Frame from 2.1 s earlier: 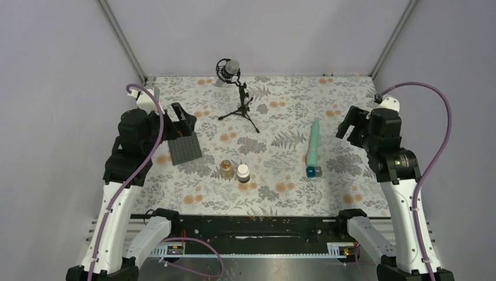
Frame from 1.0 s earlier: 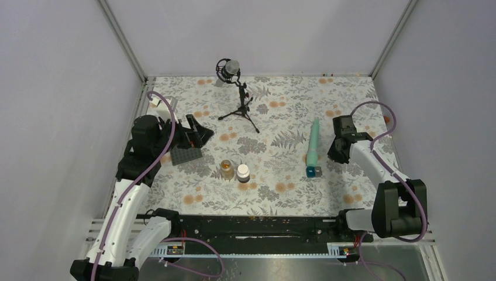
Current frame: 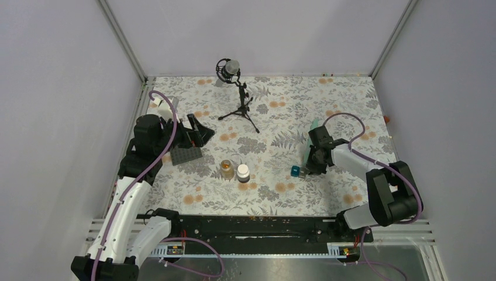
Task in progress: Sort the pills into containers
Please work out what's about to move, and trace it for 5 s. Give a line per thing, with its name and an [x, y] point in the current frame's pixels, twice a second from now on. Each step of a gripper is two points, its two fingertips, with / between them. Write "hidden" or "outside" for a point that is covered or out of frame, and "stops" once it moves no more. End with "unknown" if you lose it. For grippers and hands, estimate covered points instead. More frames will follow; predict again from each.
teal pill organizer: [299, 172] [293, 171] [292, 171] [292, 171] [294, 173] [297, 177] [300, 181] [299, 180] [299, 180] [295, 176] [275, 161]
robot's left gripper: [195, 131]/[214, 131] [195, 132]/[214, 132] [195, 132]/[213, 132] [194, 132]/[213, 132] [194, 132]/[213, 132] [194, 132]/[213, 132] [197, 133]/[215, 133] [198, 133]/[215, 133] [200, 135]/[217, 134] [210, 140]/[225, 138] [242, 144]/[251, 140]
robot's right gripper: [308, 172]/[309, 173] [298, 165]/[309, 169] [292, 159]/[308, 171] [292, 161]/[304, 172] [289, 169]/[304, 177] [291, 175]/[308, 181] [293, 179]/[310, 186] [294, 174]/[307, 181] [295, 178]/[307, 183] [290, 174]/[300, 177] [269, 164]/[277, 161]

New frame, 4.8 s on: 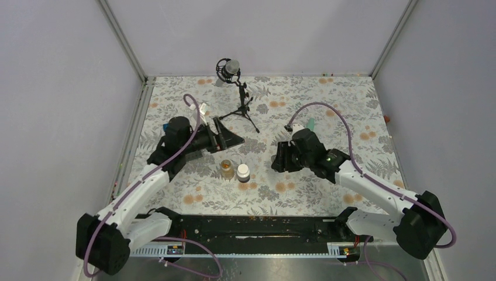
teal pill organizer: [279, 165] [267, 153] [264, 150] [262, 149] [263, 148] [262, 148] [262, 146] [259, 145] [256, 146] [256, 147] [262, 156]
robot's left gripper: [233, 143]/[244, 140] [258, 146]/[265, 140] [262, 146]/[268, 140] [262, 147]/[265, 144] [263, 147]/[265, 145] [260, 147]/[263, 146] [255, 143]/[257, 141] [254, 140]/[256, 139] [249, 143]/[252, 142] [244, 144]/[255, 141] [222, 140]/[240, 137]
robot's right gripper: [273, 166]/[281, 165] [264, 157]/[271, 152] [261, 155]/[268, 151] [258, 153]/[266, 149] [254, 152]/[269, 146] [259, 153]/[272, 149] [269, 147]/[278, 145] [263, 149]/[275, 147] [260, 146]/[266, 145] [262, 145]/[262, 145] [269, 153]/[269, 153]

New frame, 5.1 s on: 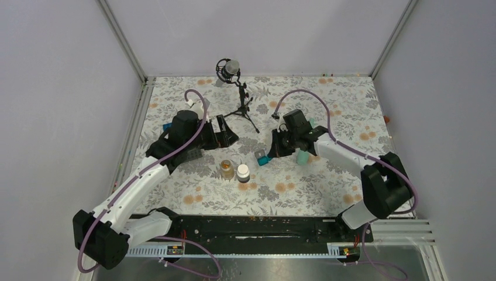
white pill bottle: [243, 173] [243, 173] [243, 173] [243, 173] [243, 173] [243, 173] [248, 170] [261, 157] [261, 166] [257, 164] [259, 154]
white bottle cap: [243, 169] [243, 169] [243, 169] hidden hidden hidden hidden [266, 151] [265, 163] [261, 161] [260, 151]
robot's left gripper: [219, 140]/[238, 137] [213, 139]/[233, 138] [207, 139]/[227, 138] [194, 140]/[216, 136] [193, 144]/[215, 141] [194, 145]/[215, 142] [195, 146]/[216, 143] [224, 147]/[240, 153] [255, 159]/[260, 174] [262, 166]/[262, 176] [261, 157]/[264, 166]
robot's right gripper: [270, 155]/[270, 155] [273, 155]/[275, 155] [262, 151]/[278, 144] [239, 172]/[255, 161] [237, 171]/[249, 164] [237, 171]/[248, 164] [239, 170]/[247, 165] [261, 148]/[270, 144] [261, 161]/[267, 156] [257, 160]/[261, 154] [253, 147]/[266, 143]

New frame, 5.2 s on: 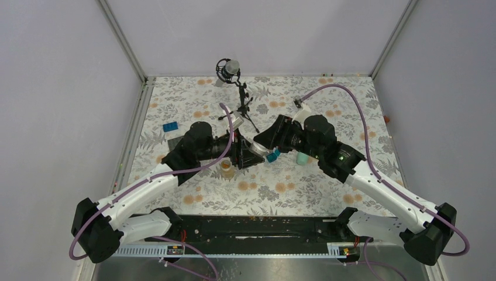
robot's left gripper: [259, 151]/[264, 158] [260, 148]/[265, 154] [260, 149]/[265, 155] [261, 155]/[264, 164] [263, 154]/[264, 166] [263, 151]/[265, 162] [265, 159]/[264, 169] [260, 145]/[264, 153] [260, 144]/[264, 152] [263, 154]/[264, 164] [260, 145]/[264, 154]
robot's right gripper: [255, 138]/[264, 139] [254, 134]/[263, 136] [255, 137]/[263, 138] [259, 148]/[263, 144] [260, 149]/[268, 136] [259, 144]/[264, 141] [261, 159]/[262, 147] [255, 138]/[265, 136] [259, 135]/[265, 136] [262, 158]/[267, 144] [256, 137]/[263, 136]

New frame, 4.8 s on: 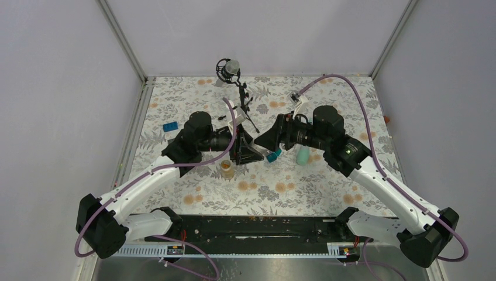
white bottle cap: [260, 144] [260, 145] [260, 152] [261, 145] [262, 146] hidden hidden [262, 152] [266, 154] stops
robot's left gripper: [261, 147]/[264, 156] [261, 146]/[264, 155] [262, 155]/[262, 164] [260, 149]/[263, 158] [263, 156]/[263, 167] [261, 154]/[262, 164] [261, 152]/[262, 161] [260, 153]/[262, 163] [264, 156]/[263, 167] stops
robot's right gripper: [255, 140]/[265, 136] [258, 139]/[263, 137] [258, 158]/[265, 142] [256, 140]/[263, 138] [260, 153]/[264, 146] [254, 156]/[263, 142] [254, 148]/[264, 141] [257, 146]/[263, 143] [264, 155]/[267, 147] [265, 158]/[266, 148] [266, 159]/[272, 137]

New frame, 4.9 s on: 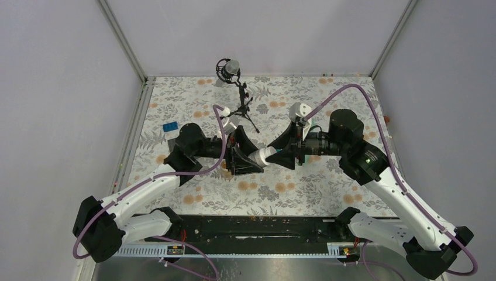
white bottle cap: [269, 154] [265, 150] [265, 149] [269, 152] [273, 156] [276, 157] hidden hidden hidden hidden [298, 182]
robot's left gripper: [265, 157]/[264, 168] [263, 153]/[264, 162] [262, 151]/[264, 160] [264, 156]/[263, 167] [264, 157]/[262, 168] [261, 158]/[260, 168] [262, 153]/[265, 162] [264, 158]/[270, 166] stops
robot's right gripper: [266, 158]/[268, 145] [258, 142]/[270, 135] [263, 144]/[268, 144] [268, 157]/[270, 149] [270, 160]/[271, 150] [273, 149]/[277, 139] [291, 161]/[300, 160] [293, 178]/[302, 179] [293, 181]/[305, 182] [290, 174]/[306, 177] [295, 168]/[311, 171]

